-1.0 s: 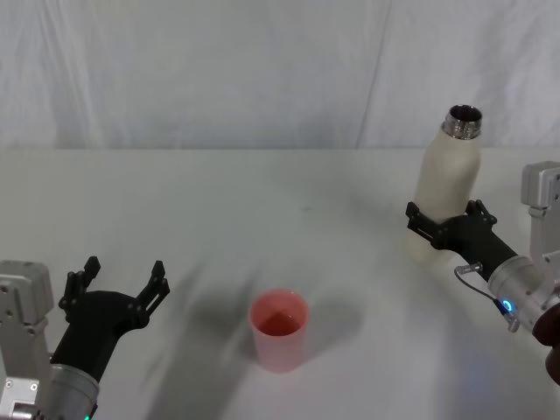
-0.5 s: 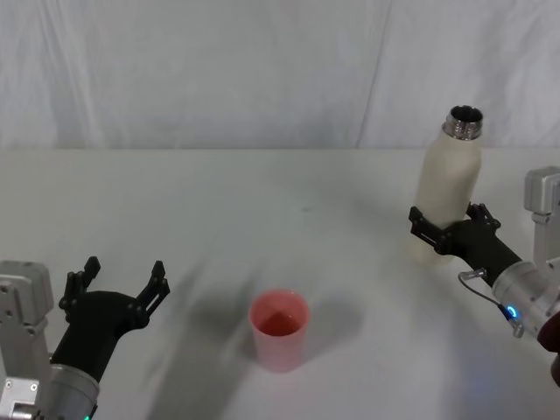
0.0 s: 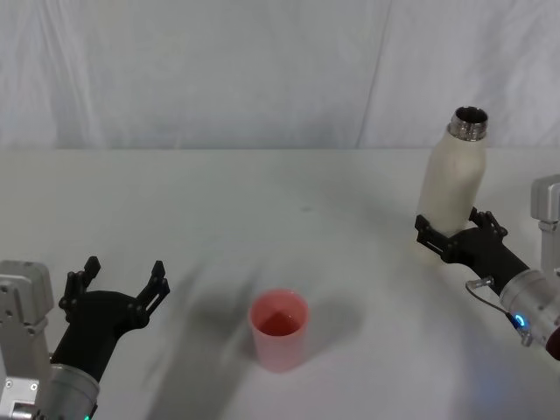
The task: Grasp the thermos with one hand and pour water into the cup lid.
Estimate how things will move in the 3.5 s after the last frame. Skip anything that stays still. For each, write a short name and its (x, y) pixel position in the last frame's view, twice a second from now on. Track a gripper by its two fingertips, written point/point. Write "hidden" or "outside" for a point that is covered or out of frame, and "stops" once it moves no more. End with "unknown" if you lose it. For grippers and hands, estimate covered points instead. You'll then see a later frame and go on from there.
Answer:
robot's right gripper: (418, 214)/(463, 205) (424, 222)/(470, 212) (453, 225)/(501, 216) (460, 240)/(510, 230) (443, 257)/(491, 245) (422, 265)/(469, 250) stops

